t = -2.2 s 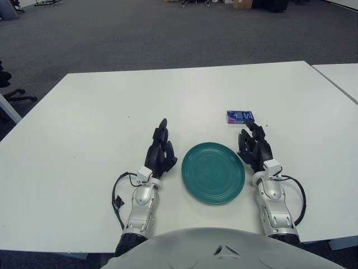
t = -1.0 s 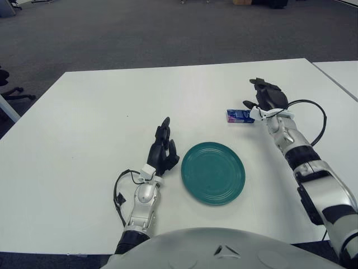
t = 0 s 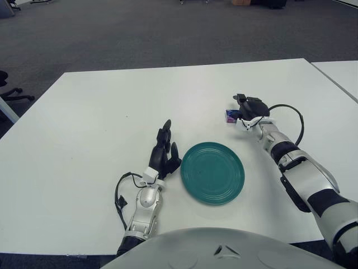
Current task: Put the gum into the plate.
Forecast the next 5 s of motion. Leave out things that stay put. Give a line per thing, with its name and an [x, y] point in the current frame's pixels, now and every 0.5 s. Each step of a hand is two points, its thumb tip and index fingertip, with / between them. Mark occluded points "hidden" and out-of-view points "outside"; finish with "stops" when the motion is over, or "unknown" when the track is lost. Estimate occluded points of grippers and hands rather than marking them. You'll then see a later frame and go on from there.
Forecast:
blue gum pack: [239, 117] [239, 118] [239, 120] [239, 121] [239, 122] [240, 126] [241, 131] [242, 132] [242, 132] stops
right robot hand: [231, 115]/[233, 97] [231, 117]/[232, 100] [231, 119]/[231, 103] [231, 121]/[230, 105] [232, 127]/[229, 110] [234, 135]/[229, 116] [236, 141]/[230, 120] [237, 143]/[230, 122] [237, 142]/[232, 122] stops

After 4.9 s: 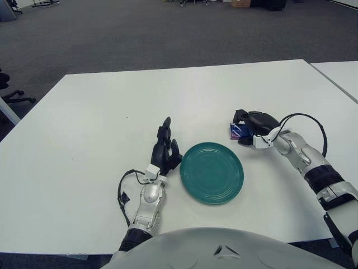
blue gum pack: [244, 132] [238, 119] [233, 107] [222, 129] [211, 151] [214, 160] [219, 162] stops
right robot hand: [238, 141]/[234, 123] [232, 131]/[227, 110] [227, 121]/[220, 96] [219, 143]/[210, 120] [211, 164]/[199, 143] [216, 172]/[201, 153] [220, 172]/[203, 153] [217, 169]/[198, 147] [214, 169]/[194, 141] [218, 145]/[205, 116] [233, 110]/[231, 86]

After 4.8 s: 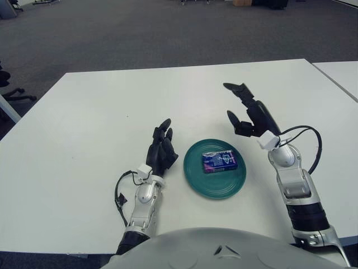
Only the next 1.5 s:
right robot hand: [228, 111]/[223, 84] [242, 108]/[243, 88] [253, 124]/[258, 105] [251, 136]/[256, 122]

